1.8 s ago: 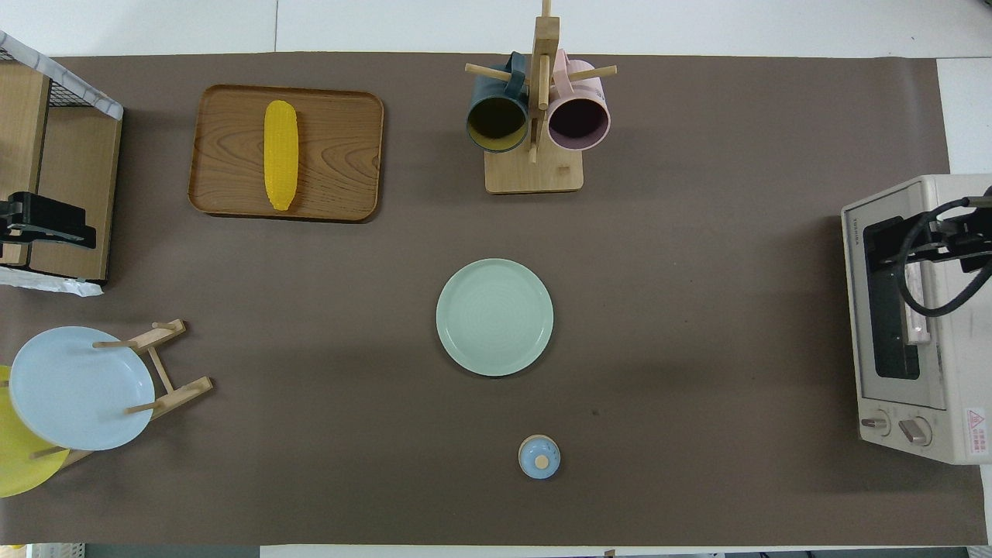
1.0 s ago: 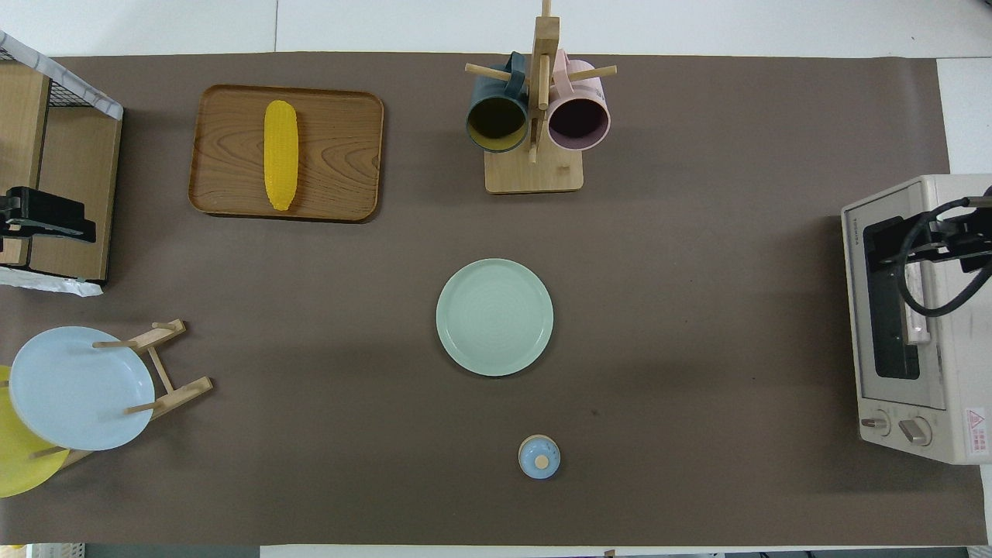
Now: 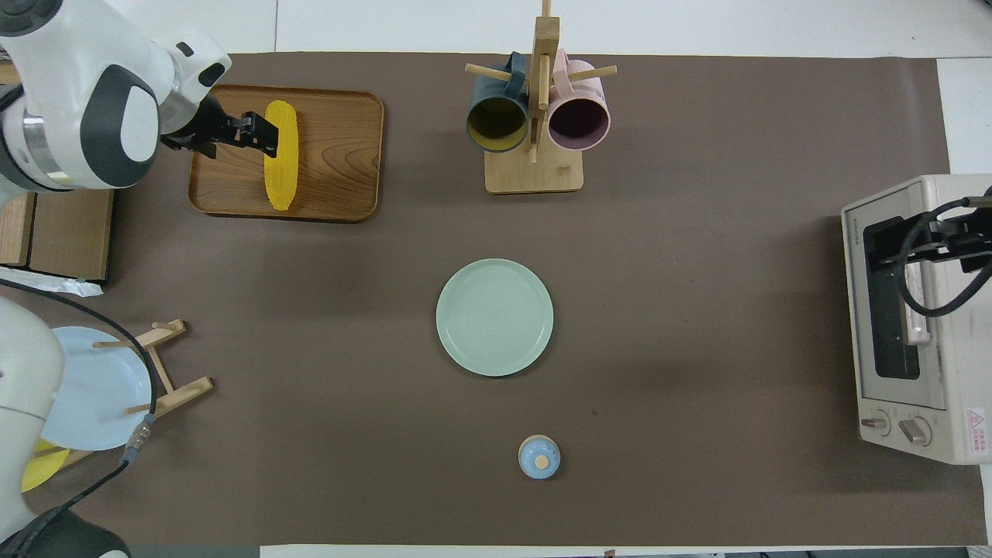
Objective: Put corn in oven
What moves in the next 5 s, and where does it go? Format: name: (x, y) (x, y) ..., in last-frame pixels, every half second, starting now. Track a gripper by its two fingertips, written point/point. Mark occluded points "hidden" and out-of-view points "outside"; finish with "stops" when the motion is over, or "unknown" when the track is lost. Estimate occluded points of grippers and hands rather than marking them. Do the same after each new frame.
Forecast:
yellow corn cob: (281, 155) (281, 155) (279, 155) (277, 152) (323, 186) (427, 269) (492, 317) stops
toaster oven door: (894, 295) (894, 295) (894, 295) (894, 295) (894, 295) (894, 295) (892, 295) (871, 296) (827, 300) (807, 303) (804, 304)
robot's left gripper: (271, 148)/(215, 150) (285, 137)/(232, 134) (298, 145)/(253, 142) (295, 140)/(265, 140) (347, 172)/(310, 176) (478, 273)/(442, 274) (511, 300)/(479, 300) (513, 304)/(462, 304) (384, 220)/(320, 234) (191, 209)/(114, 224) (107, 214)/(18, 230)
robot's right gripper: (963, 262)/(877, 263) (963, 262)/(877, 263) (963, 262)/(877, 263) (964, 263)/(877, 264) (913, 265)/(875, 265) (909, 306)/(908, 306) (924, 307)/(924, 307) (859, 302)/(858, 302) (775, 295)/(774, 295) (744, 296)/(743, 296) (668, 271)/(663, 271)

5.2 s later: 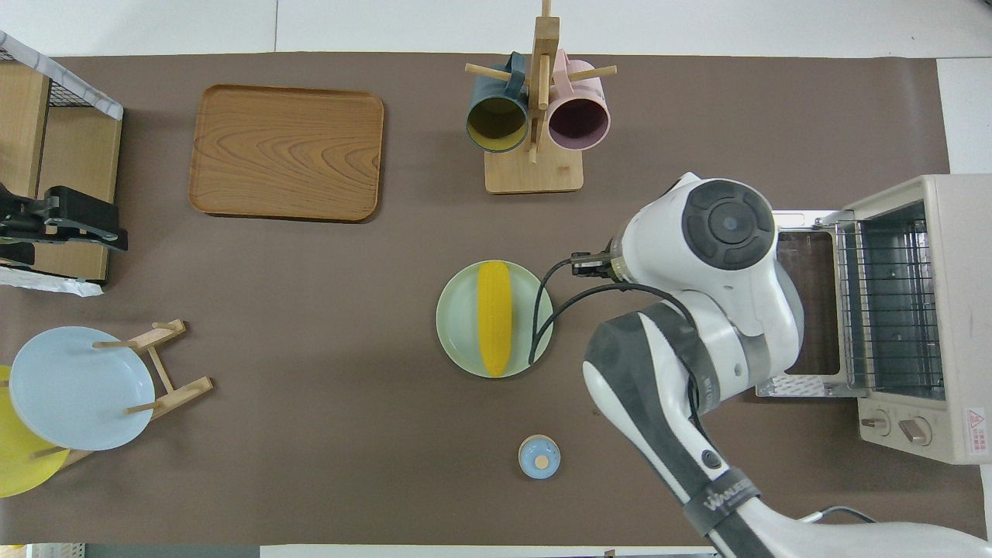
yellow corn cob: (494, 318) (494, 318) (494, 318) (497, 317) (522, 308) (560, 295) hidden hidden hidden hidden hidden
light green plate: (494, 318) (494, 318) (494, 318) (497, 317) (518, 307) (549, 291) hidden hidden hidden hidden hidden
robot's right gripper: (621, 268)/(595, 269) (486, 303)/(435, 304) (448, 310)/(425, 311) (452, 323)/(433, 324) (459, 315)/(457, 316) (549, 268)/(548, 268) (701, 252)/(699, 252) (774, 278)/(772, 277) (820, 295)/(818, 295) (832, 299)/(827, 299) (845, 303)/(819, 302)

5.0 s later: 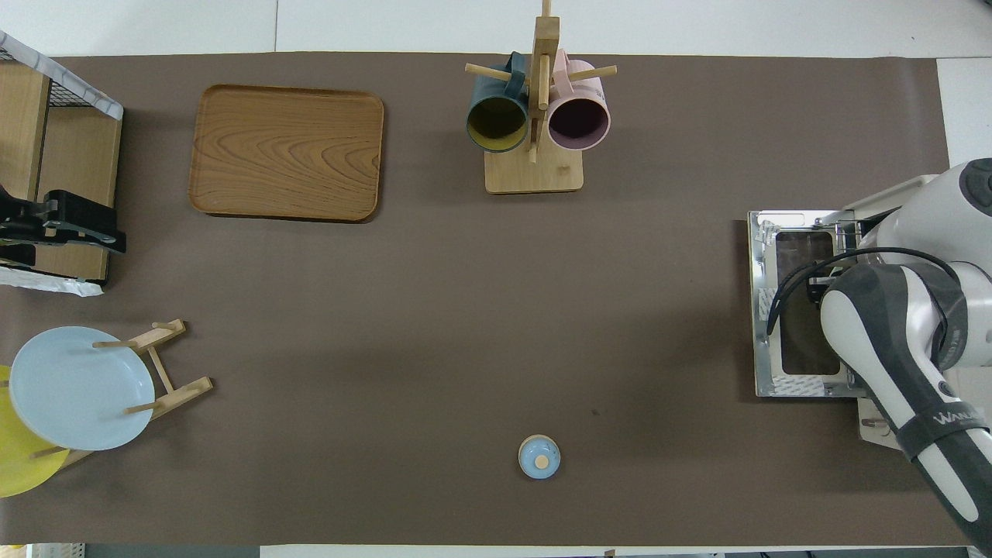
toaster oven door: (804, 304) (804, 304) (804, 304) (804, 304) (822, 302) (869, 296) (891, 295) stops
robot's right gripper: (845, 304)/(819, 303) (789, 286)/(778, 286) (734, 308)/(733, 308) (741, 304)/(740, 304) (752, 301)/(751, 301) (870, 273)/(870, 273) (958, 274)/(957, 274) (936, 276)/(915, 280) (975, 272)/(887, 282) (969, 265)/(879, 275) (973, 262)/(883, 271)

